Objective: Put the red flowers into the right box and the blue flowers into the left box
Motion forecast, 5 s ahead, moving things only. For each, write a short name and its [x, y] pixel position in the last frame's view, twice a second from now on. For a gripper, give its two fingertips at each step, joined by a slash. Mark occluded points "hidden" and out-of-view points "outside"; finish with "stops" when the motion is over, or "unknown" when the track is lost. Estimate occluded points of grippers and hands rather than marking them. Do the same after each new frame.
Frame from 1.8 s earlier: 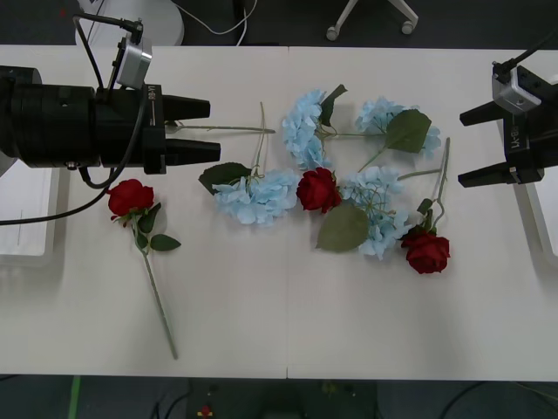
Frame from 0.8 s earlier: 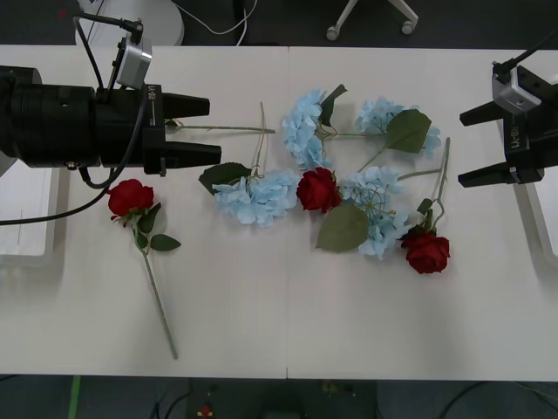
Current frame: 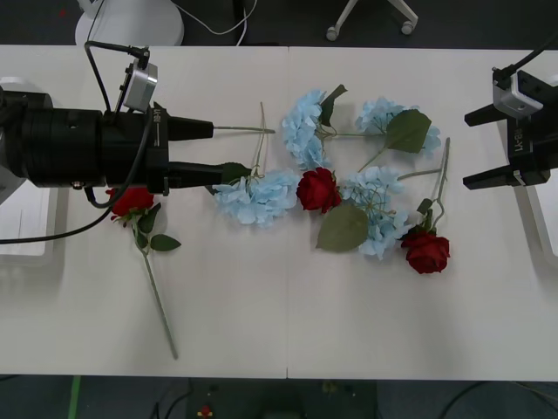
red rose: [143, 236] [143, 236] [143, 236] [143, 236] [143, 236] [143, 236] [143, 236] [171, 193] [199, 150] [238, 117] [282, 100]
red rose: [428, 230] [428, 230] [428, 230] [428, 230] [428, 230] [428, 230] [428, 230] [433, 234] [439, 238] [457, 239] [498, 225]
blue hydrangea: [398, 130] [398, 130] [398, 130] [398, 130] [398, 130] [398, 130] [398, 130] [397, 130] [396, 129] [389, 126] [382, 122]
robot's left gripper: [221, 172]/[212, 132] [189, 155]/[176, 148] [171, 116]/[149, 152] [158, 168]/[116, 185] [154, 208]/[111, 219] [158, 219]/[116, 228] [151, 231]/[129, 236] [144, 237]/[144, 237] [193, 166]/[193, 167] [248, 102]/[247, 102] [289, 103]/[289, 103]
robot's right gripper: [466, 178]/[467, 123] [446, 144]/[475, 160] [457, 119]/[459, 177] [437, 130]/[416, 166] [452, 143]/[418, 163] [452, 181]/[417, 200] [458, 199]/[422, 212] [447, 203]/[411, 216] [436, 209]/[422, 215] [426, 219]/[425, 219] [471, 203]/[471, 203]

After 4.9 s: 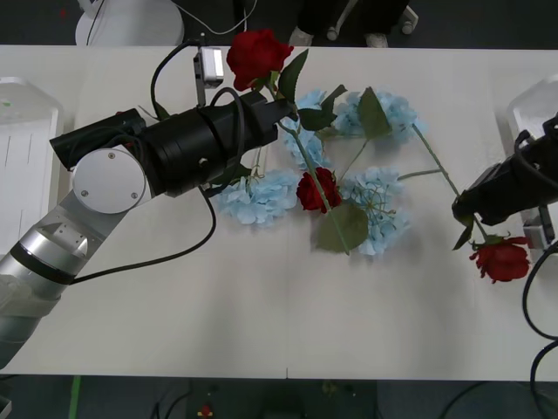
red rose: [282, 100] [282, 96] [282, 94] [281, 92] stops
red rose: [486, 234] [548, 189] hidden hidden hidden hidden hidden hidden hidden hidden hidden
blue hydrangea: [377, 120] [404, 134] stops
robot's left gripper: [289, 103]/[289, 103] [290, 99]/[289, 99] [288, 94]/[288, 94] stops
robot's right gripper: [456, 210]/[456, 211] [546, 193]/[546, 194] outside outside outside outside outside outside [499, 125]/[525, 125] [449, 177]/[463, 168] [360, 191]/[375, 183]

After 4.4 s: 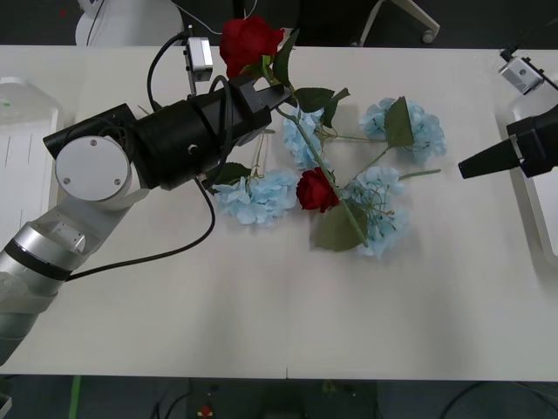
red rose: [279, 89] [279, 89] [279, 90] [279, 90] [282, 91] [311, 92] [396, 82] hidden hidden hidden hidden
robot's left gripper: [287, 88]/[287, 89] [288, 90]/[288, 90] [287, 89]/[287, 89] [287, 89]/[287, 89] [293, 82]/[281, 95] [229, 99]/[218, 119] [139, 123]/[130, 147] [166, 103]/[158, 146] [194, 92]/[192, 132] [182, 112]/[178, 149] [177, 134]/[175, 140]
robot's right gripper: [462, 169]/[476, 161] [376, 189]/[390, 180] [326, 212]/[343, 205] [322, 207]/[323, 207] [322, 205]/[322, 205] [323, 198]/[324, 198] [443, 156]/[444, 157] outside outside outside outside

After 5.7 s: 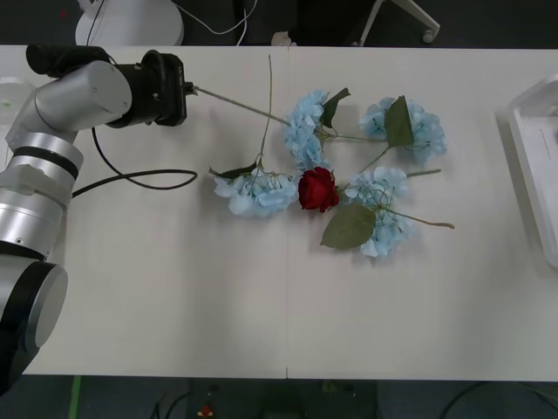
red rose: [172, 85] [191, 60] [208, 66] [246, 77] [289, 79] [301, 70] [299, 66] [298, 64] [297, 63] [296, 63] [303, 70]
blue hydrangea: [256, 176] [242, 198] [235, 224] [228, 251] [219, 271] stops
robot's left gripper: [190, 86]/[190, 87] [199, 83]/[199, 84] [216, 89]/[216, 89] [260, 114]/[260, 114] [304, 108]/[304, 108] [318, 99]/[318, 99] [318, 94]/[318, 94] [316, 90]/[316, 90] [315, 89]/[315, 89] [315, 89]/[315, 89] [316, 84]/[313, 93]
robot's right gripper: outside [496, 175]/[534, 208] [398, 202]/[435, 234] [370, 213]/[407, 244] [374, 199]/[412, 233] [505, 159]/[536, 182] [516, 191]/[533, 187] [425, 184]/[437, 178] [350, 195]/[367, 185] [333, 196]/[338, 195] [335, 194]/[335, 194]

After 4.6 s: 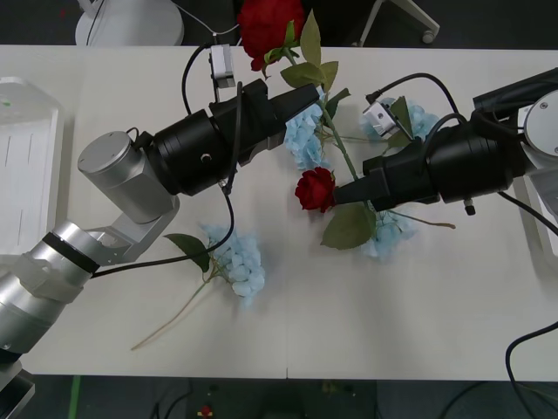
red rose: [296, 63] [305, 72] [350, 77] [541, 45] hidden hidden hidden hidden hidden hidden hidden
blue hydrangea: [219, 271] [219, 271] [219, 271] [219, 271] [219, 271] [219, 271] [219, 271] [219, 271] [221, 258] [99, 98] hidden
blue hydrangea: [376, 215] [376, 215] [376, 215] [400, 217] [410, 218] [420, 219] stops
robot's left gripper: [315, 89]/[315, 89] [316, 82]/[312, 95] [250, 112]/[252, 126] [169, 187]/[165, 178] [117, 242]/[111, 213] [136, 296]/[120, 260] [194, 308]/[177, 273] [201, 305]/[190, 285] [203, 282]/[203, 282] [92, 147]/[92, 147] outside
robot's right gripper: [335, 195]/[336, 195] [335, 194]/[335, 194] [364, 183]/[364, 183] [546, 145]/[547, 145] outside outside outside outside outside [495, 213]/[523, 181] [442, 246]/[464, 214]

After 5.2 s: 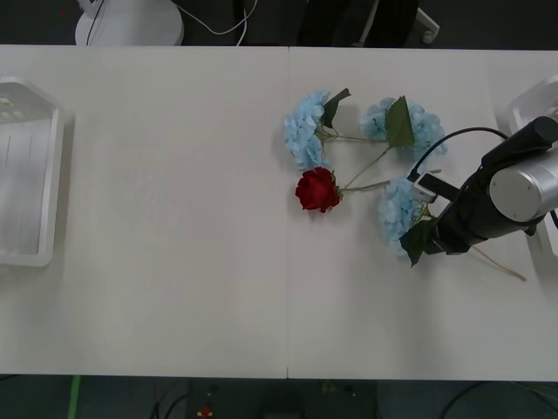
blue hydrangea: [422, 219] [420, 220] [411, 230] [382, 164] [346, 85] [278, 52] [216, 55] [214, 54] [210, 53] [170, 37] [77, 28]
robot's left gripper: outside outside [44, 110]/[22, 120] [177, 122]/[151, 121] [236, 177]/[215, 153] [199, 229]/[185, 203] [280, 223]/[255, 208] [287, 186]/[265, 176] [268, 168]/[267, 168] [241, 147]/[241, 147] [148, 126]/[147, 126]
robot's right gripper: [426, 247]/[449, 218] [422, 245]/[438, 227] [429, 235]/[429, 235] [401, 176]/[401, 176] [360, 103]/[360, 103] [275, 71]/[276, 71] [222, 91]/[222, 91] [221, 91]/[221, 91] [220, 94]/[221, 94] [218, 96]/[229, 94] [249, 114]/[275, 102]

